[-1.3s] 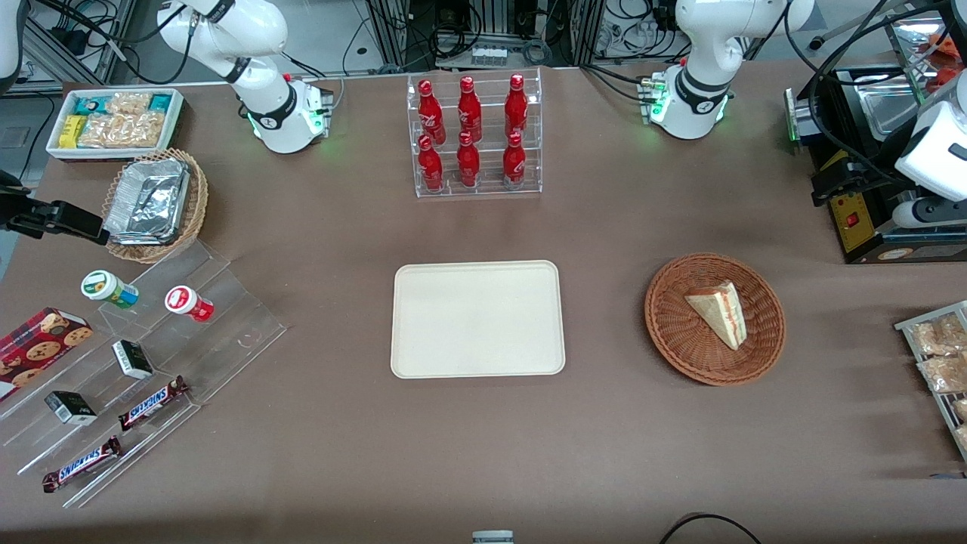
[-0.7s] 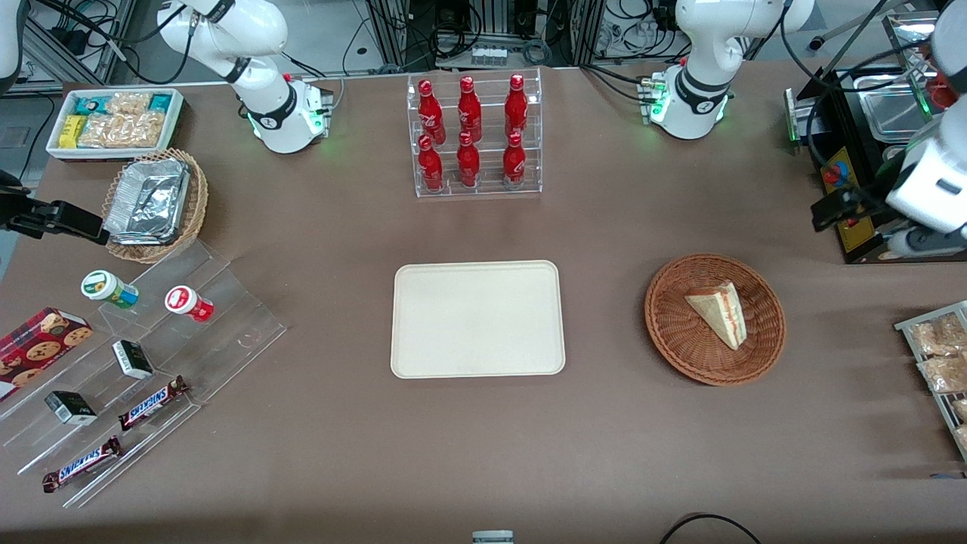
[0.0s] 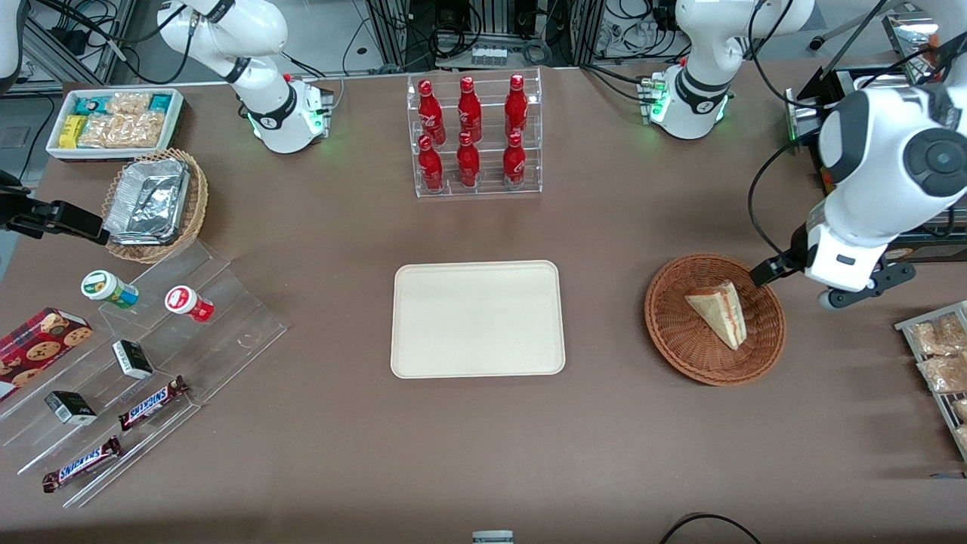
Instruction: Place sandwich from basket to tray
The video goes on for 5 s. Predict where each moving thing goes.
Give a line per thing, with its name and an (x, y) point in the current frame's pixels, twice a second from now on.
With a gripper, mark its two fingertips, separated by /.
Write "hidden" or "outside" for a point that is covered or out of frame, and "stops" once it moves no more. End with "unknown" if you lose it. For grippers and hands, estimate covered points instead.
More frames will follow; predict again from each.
wedge sandwich: (721, 311) (721, 311) (721, 311) (721, 311) (721, 311) (718, 313) (682, 313) (616, 313) (549, 315) (517, 318) (511, 318)
gripper: (759, 282)/(804, 262) (735, 301)/(774, 280) (723, 310)/(758, 287) (716, 313)/(748, 289) (709, 311)/(729, 293) (710, 307)/(719, 299) (682, 298)/(688, 294) (609, 287)/(616, 285) (541, 290)/(548, 289) (512, 300)/(519, 300) (510, 302)/(517, 302)

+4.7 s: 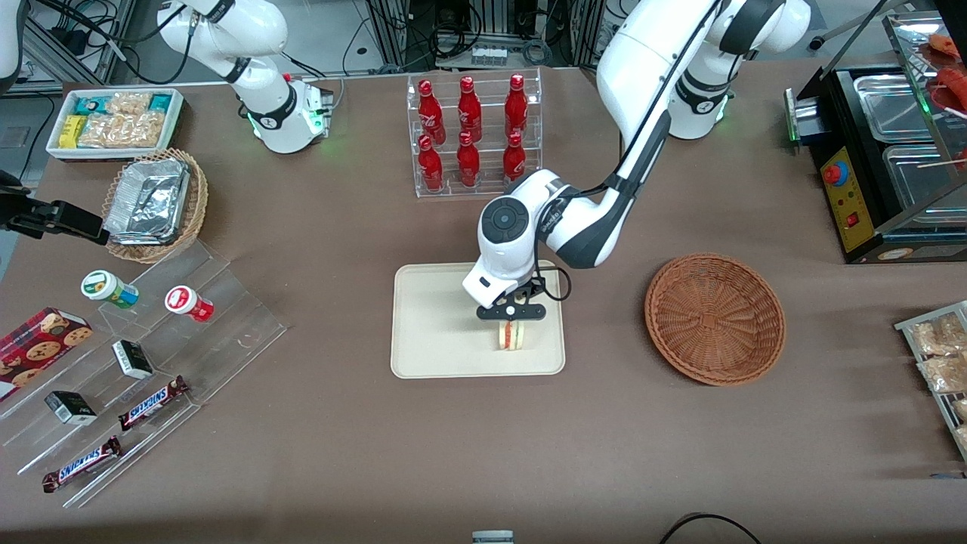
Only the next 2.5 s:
gripper: (510, 300)/(517, 300) (510, 302)/(517, 302) (495, 302)/(525, 301) (499, 314)/(542, 311) (570, 331)/(616, 326) (658, 328)/(706, 316)

